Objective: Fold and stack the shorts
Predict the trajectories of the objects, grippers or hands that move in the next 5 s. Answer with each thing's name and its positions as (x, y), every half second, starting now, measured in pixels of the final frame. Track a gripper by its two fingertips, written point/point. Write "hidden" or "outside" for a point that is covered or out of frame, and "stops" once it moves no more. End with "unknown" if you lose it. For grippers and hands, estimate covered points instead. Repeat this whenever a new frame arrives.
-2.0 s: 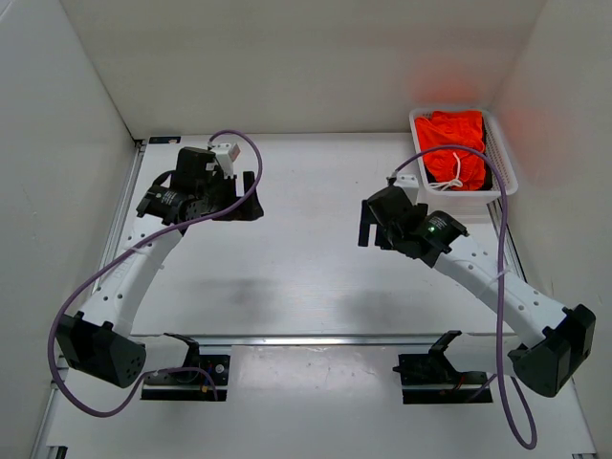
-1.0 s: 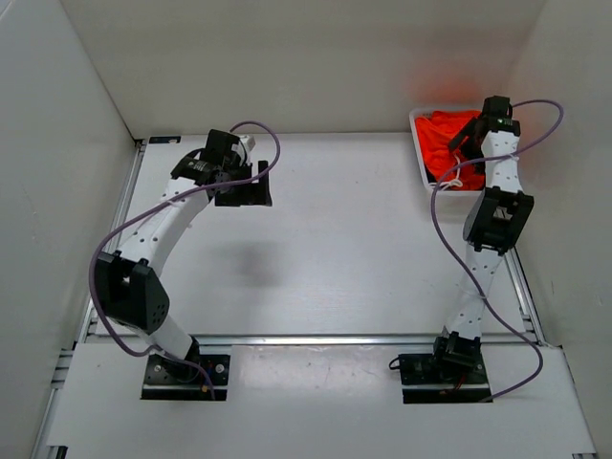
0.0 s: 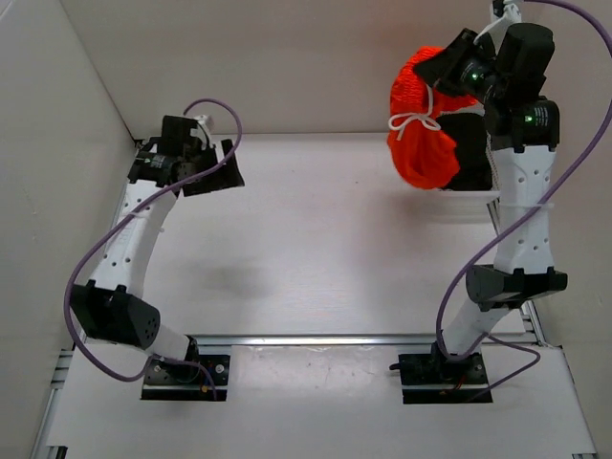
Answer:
orange shorts with white drawstring: (424, 120) (320, 209) (315, 236) (314, 247) (312, 243) (308, 218) (306, 192) (306, 203) (305, 221) (304, 227) (304, 226)
robot's left gripper: (212, 189)/(243, 182) (165, 180)/(196, 166) (229, 244)/(250, 236) (232, 236)/(258, 225) (252, 228)/(252, 228) (229, 171)/(229, 171) (196, 152)/(196, 152) (203, 118)/(203, 118) (212, 173)/(236, 159) (237, 219)/(245, 216) (252, 295)/(278, 286)
robot's right gripper: (417, 66)/(419, 67) (356, 145)/(378, 151) (386, 225)/(388, 225) (356, 187)/(381, 192) (351, 196)/(351, 196) (364, 139)/(364, 139) (396, 153)/(396, 153) (404, 132)/(404, 132) (373, 163)/(401, 171) (387, 222)/(395, 226) (380, 257)/(401, 271)

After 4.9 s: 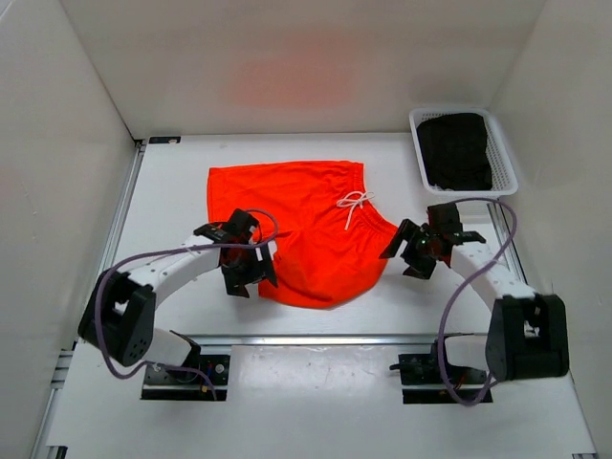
orange shorts with white drawstring: (304, 227) (304, 225) (305, 222) (311, 238) (312, 239) (312, 239) (312, 239) (311, 235) (311, 228) stops
robot's left gripper: (250, 295)/(276, 285) (266, 291)/(266, 291) (253, 231)/(253, 230) (241, 287)/(260, 279) (223, 243)/(241, 231) (218, 227)/(236, 214) (219, 186)/(237, 174) (234, 179)/(234, 179) (235, 166)/(235, 166) (207, 154)/(227, 137) (245, 210)/(256, 205)
robot's right gripper: (381, 256)/(403, 271) (381, 255)/(382, 256) (389, 197)/(389, 197) (400, 247)/(414, 255) (398, 249)/(411, 257) (375, 196)/(398, 207) (365, 184)/(385, 192) (371, 185)/(371, 185) (370, 168)/(374, 170) (361, 138)/(383, 151) (374, 196)/(379, 198)

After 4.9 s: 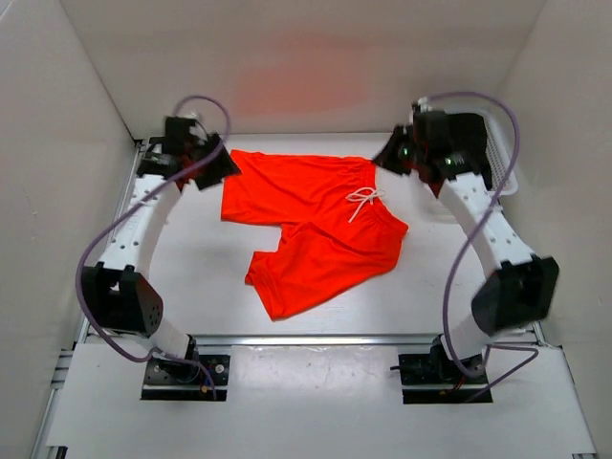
orange shorts with white drawstring: (311, 225) (311, 225) (311, 225) (303, 219) (303, 219) (303, 219) (303, 219) (302, 219) (308, 222) (308, 209) (312, 193)
robot's left gripper: (223, 181)/(240, 172) (245, 256)/(264, 251) (256, 257)/(256, 257) (218, 227)/(218, 227) (202, 222)/(228, 208) (236, 307)/(261, 297) (260, 301)/(260, 301) (252, 295)/(253, 295) (244, 294)/(245, 293) (231, 210)/(232, 210) (237, 147)/(237, 146)
robot's right gripper: (374, 160)/(375, 161) (374, 243)/(397, 253) (375, 252)/(388, 260) (379, 254)/(385, 258) (379, 235)/(404, 248) (383, 244)/(407, 257) (385, 251)/(406, 267) (386, 241)/(394, 248) (402, 252)/(402, 252) (410, 238)/(410, 238) (400, 186)/(400, 186)

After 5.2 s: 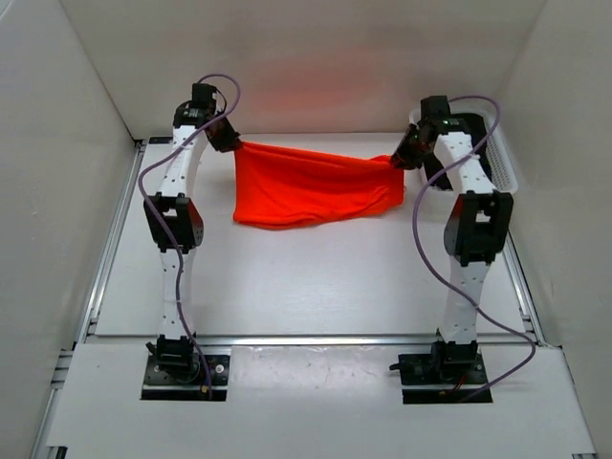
orange shorts with white drawstring: (314, 186) (314, 190) (314, 190) (314, 190) (314, 190) (313, 190) (305, 191) (296, 222) (295, 245) stops
robot's left gripper: (236, 148)/(240, 145) (217, 174)/(238, 158) (237, 221)/(260, 207) (240, 216)/(256, 206) (222, 210)/(247, 196) (233, 232)/(257, 220) (244, 219)/(244, 219) (216, 241)/(217, 241) (210, 236)/(233, 224) (219, 209)/(245, 201) (230, 205)/(239, 203)
robot's right gripper: (391, 163)/(396, 166) (386, 176)/(405, 191) (378, 186)/(396, 203) (371, 186)/(386, 200) (378, 188)/(399, 203) (372, 200)/(391, 217) (370, 201)/(370, 201) (360, 245)/(361, 245) (367, 262)/(380, 267) (360, 213)/(385, 216) (376, 216)/(385, 218)

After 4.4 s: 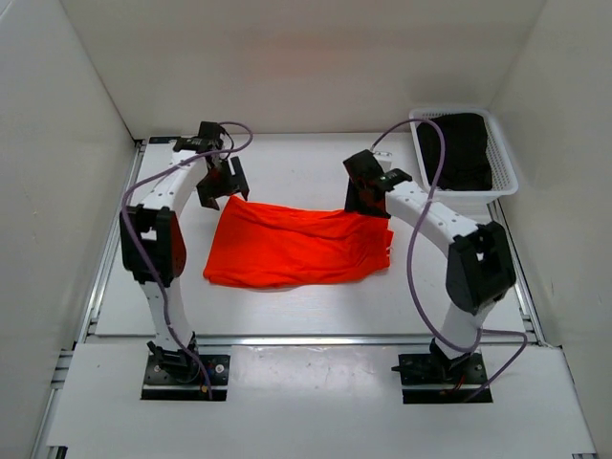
orange shorts with white drawstring: (295, 245) (295, 245) (295, 245) (295, 245) (295, 245) (296, 245) (297, 242) (297, 242) (297, 242) (307, 240) (312, 237)
robot's left gripper: (219, 208)/(245, 199) (223, 205)/(244, 199) (229, 207)/(229, 207) (216, 208)/(234, 201) (226, 208)/(242, 201) (236, 204)/(236, 204) (231, 198)/(232, 198) (210, 207)/(235, 195) (185, 202)/(212, 186) (182, 234)/(208, 218) (209, 249)/(209, 249)
robot's right gripper: (356, 210)/(379, 213) (375, 214)/(391, 217) (385, 221)/(385, 221) (379, 211)/(398, 218) (368, 217)/(384, 224) (382, 224)/(382, 224) (393, 219)/(393, 220) (395, 222)/(419, 241) (379, 247)/(394, 268) (392, 248)/(392, 248) (400, 210)/(400, 210)

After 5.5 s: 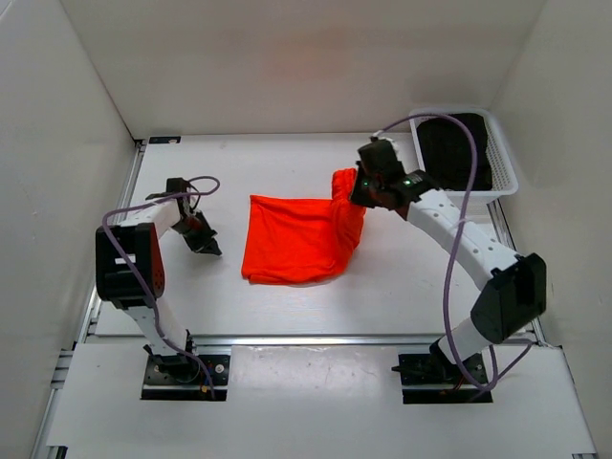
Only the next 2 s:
orange shorts with white drawstring: (304, 234) (284, 239) (272, 241) (272, 241) (266, 240)
robot's left gripper: (220, 252)/(220, 252) (228, 254)/(228, 254) (215, 252)/(219, 249) (224, 215)/(251, 204) (234, 226)/(234, 226)
robot's right gripper: (351, 197)/(352, 197) (294, 204)/(295, 204) (245, 227)/(269, 223) (325, 232)/(349, 239) (332, 236)/(355, 243)

